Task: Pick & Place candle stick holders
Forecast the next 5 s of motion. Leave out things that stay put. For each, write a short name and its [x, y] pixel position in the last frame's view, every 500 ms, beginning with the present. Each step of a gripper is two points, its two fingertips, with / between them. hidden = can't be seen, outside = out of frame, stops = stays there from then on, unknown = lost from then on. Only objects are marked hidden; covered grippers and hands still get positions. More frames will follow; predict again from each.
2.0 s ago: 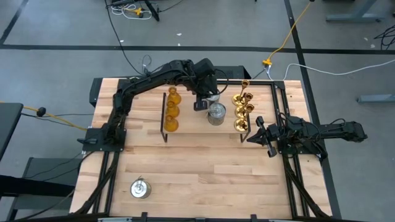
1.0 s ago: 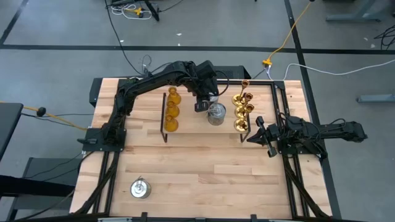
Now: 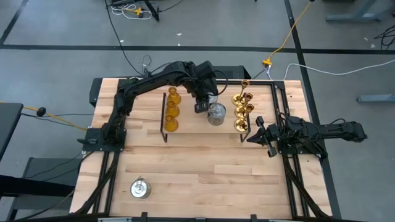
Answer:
robot's left gripper: [208, 99]/[208, 100] [205, 94]/[205, 95] [193, 98]/[193, 99] [187, 116]/[187, 117] [164, 137]/[164, 138] [159, 153]/[158, 155] [142, 160]/[135, 170] [138, 164]/[126, 181] [139, 177]/[125, 193] [143, 185]/[128, 198] [147, 183]/[133, 197]

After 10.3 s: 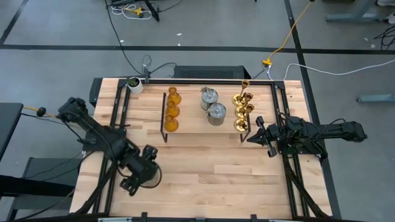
silver lidded glass jar: [149, 176] [166, 158] [185, 142] [199, 117] [201, 111] [200, 111] [200, 113] [200, 114] [199, 115] stops
robot's left gripper: [153, 167]/[143, 183] [166, 149]/[160, 166] [183, 130]/[179, 148] [193, 112]/[193, 130] [194, 105]/[195, 121] [195, 106]/[196, 122] [198, 105]/[199, 121] stops

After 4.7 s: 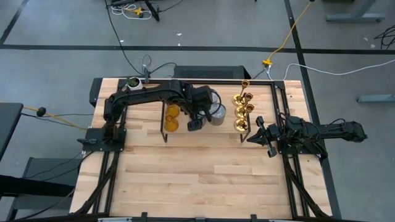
robot's left gripper: [198, 107]/[200, 123] [197, 105]/[200, 122] [194, 104]/[195, 121] [188, 112]/[189, 125] [187, 116]/[187, 121] [187, 118]/[187, 119] [192, 121]/[192, 121] [195, 118]/[195, 118] [200, 117]/[200, 117] [193, 116]/[193, 116] [191, 114]/[191, 114]

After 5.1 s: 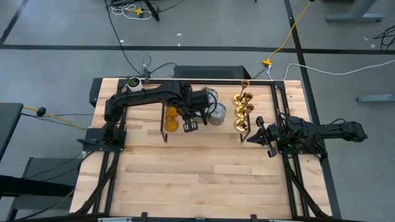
robot's left gripper: [191, 114]/[191, 114] [192, 115]/[192, 115] [186, 117]/[186, 117] [179, 118]/[179, 118] [168, 115]/[168, 115] [159, 129]/[159, 129] [156, 137]/[156, 137] [156, 138]/[156, 138] stops

